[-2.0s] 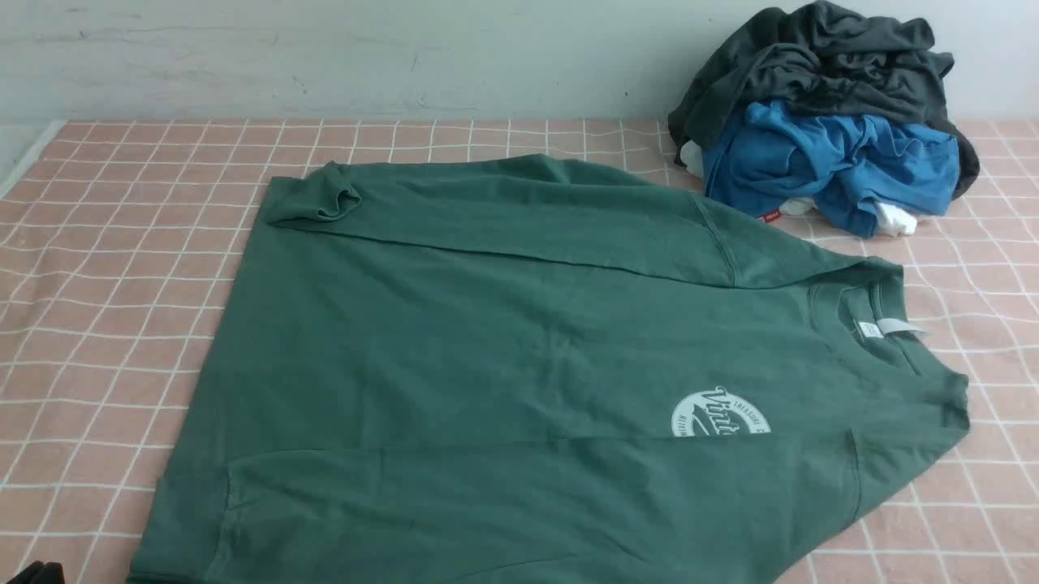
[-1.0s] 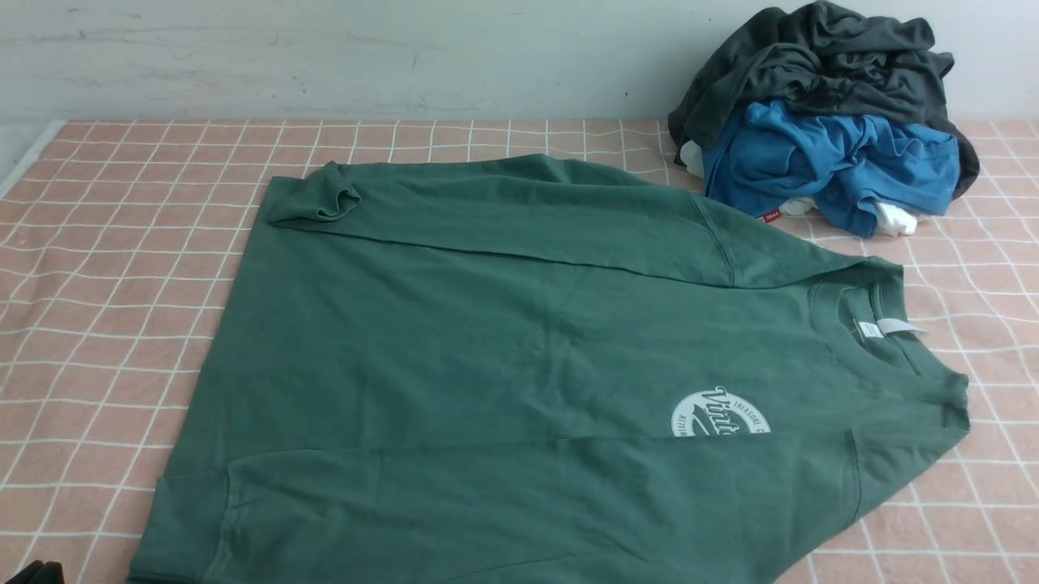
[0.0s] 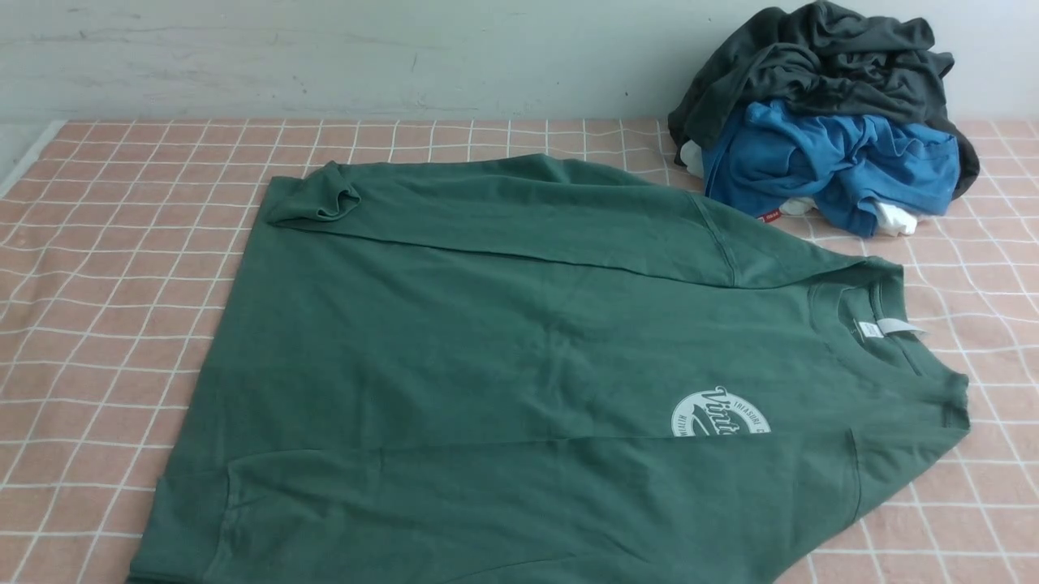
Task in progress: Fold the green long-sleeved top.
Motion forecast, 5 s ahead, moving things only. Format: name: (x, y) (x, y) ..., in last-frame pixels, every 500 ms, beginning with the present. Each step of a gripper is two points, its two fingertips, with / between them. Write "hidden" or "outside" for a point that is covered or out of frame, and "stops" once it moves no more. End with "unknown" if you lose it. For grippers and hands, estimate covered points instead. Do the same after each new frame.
robot's left gripper: outside (138, 435)/(141, 435) (197, 475)/(246, 479) (241, 455)/(241, 455) (205, 459)/(232, 464) (228, 475)/(231, 476) (226, 330)/(229, 331) (256, 200)/(294, 209) (298, 201)/(335, 217) (266, 157)/(268, 158) (188, 162)/(191, 163)
robot's right gripper: outside (1000, 449)/(1001, 449) (849, 483)/(850, 483) (849, 488)/(849, 487) (849, 487)/(849, 487) (848, 487)/(849, 487) (846, 481)/(846, 481) (844, 479)/(845, 479) (842, 473)/(842, 473) (841, 472)/(842, 472) (849, 482)/(849, 482)

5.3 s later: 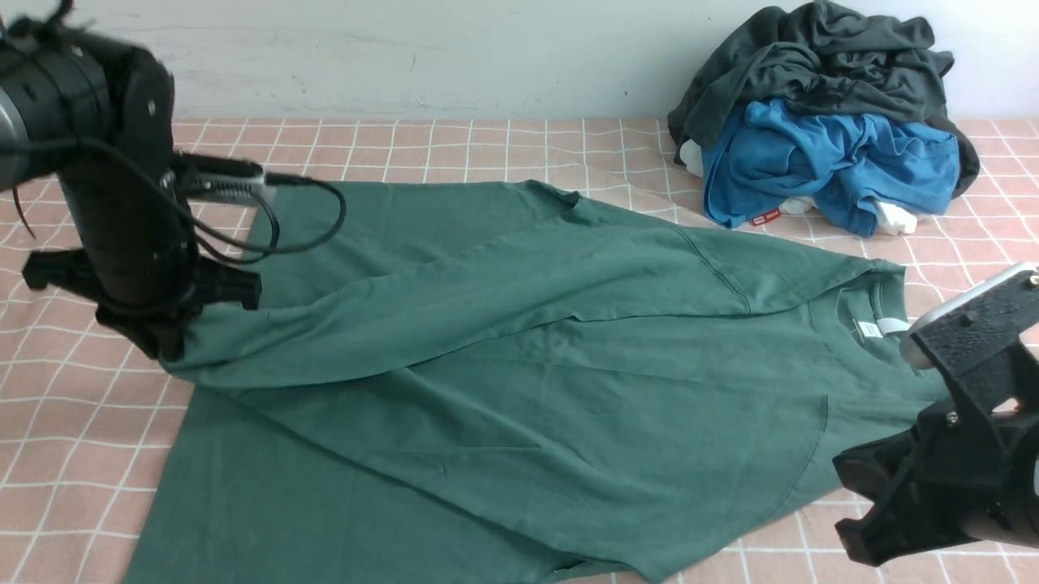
green long-sleeved top: (515, 384) (515, 384) (515, 384) (515, 384) (515, 384) (515, 384) (517, 383) (519, 378) (524, 356) (531, 325) (541, 297)
robot's left gripper: (160, 341)/(165, 342) (88, 356)/(150, 367) (224, 497)/(254, 516) (175, 574)/outside (167, 550)/outside (169, 558)/outside (187, 556)/(188, 558) (170, 544)/(172, 545) (161, 525)/(162, 525) (115, 398)/(117, 399) (230, 153)/(232, 154)
robot's right gripper: (851, 469)/(852, 469) (848, 482)/(848, 482) (846, 484)/(846, 484) (842, 494)/(842, 494) (841, 493)/(841, 493) (841, 494)/(841, 494) (841, 494)/(841, 494) (806, 484)/(812, 462) (810, 511)/(806, 475) (863, 408)/(863, 406) (784, 226)/(785, 224)

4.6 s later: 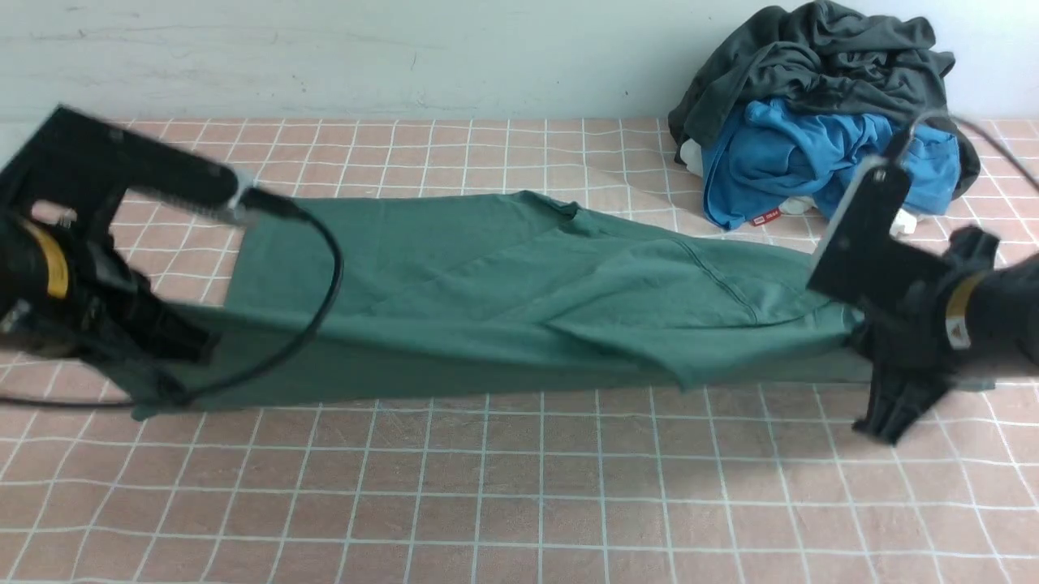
green long-sleeved top: (536, 308) (543, 294) (547, 286) (547, 286) (547, 286) (546, 285) (544, 284) (612, 277) (624, 281) (581, 294) (581, 294)
robot's left gripper: (121, 319)/(123, 320) (241, 167)/(250, 169) (295, 136)/(337, 145) (289, 21)/(330, 34) (39, 67)/(105, 85) (34, 423)/(81, 436) (46, 376)/(80, 386) (63, 403)/(96, 410) (84, 395)/(117, 400) (78, 399)/(112, 404) outside/(14, 308)
robot's right gripper: (865, 350)/(866, 348) (769, 225)/(774, 220) (704, 204)/(723, 195) (648, 221)/(650, 220) (877, 205)/(912, 200) (880, 326)/(932, 329) (865, 306)/(872, 306) outside (600, 135)/(608, 134) (433, 212)/(473, 197) (490, 281)/(492, 280)

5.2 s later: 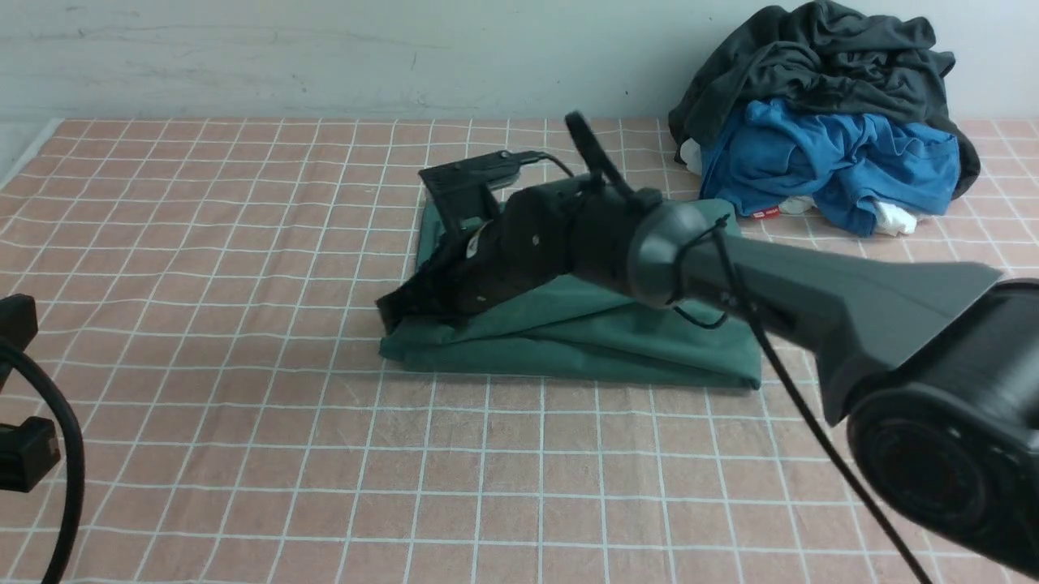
robot's left gripper: outside/(25, 314) outside/(29, 336) outside/(22, 317) outside outside outside outside outside outside outside (29, 521)/(44, 524)
robot's right gripper: (423, 305)/(423, 305) (435, 232)/(435, 232) (358, 356)/(358, 356) (553, 62)/(553, 62) (844, 259)/(845, 258) (781, 557)/(782, 557) outside outside outside stops

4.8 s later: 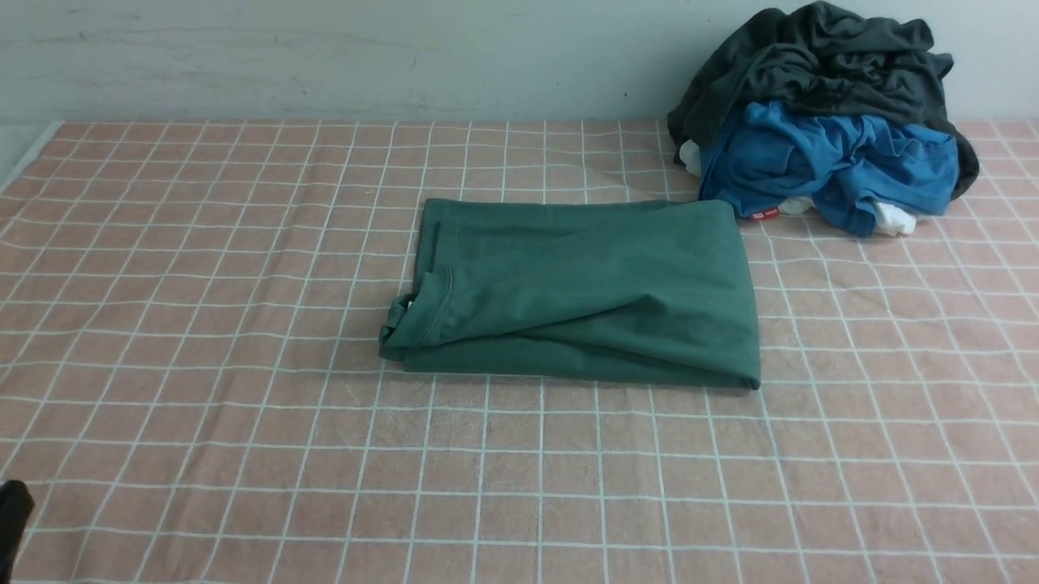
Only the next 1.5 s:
robot's left gripper: outside/(10, 496) (48, 582)/(48, 582) stops

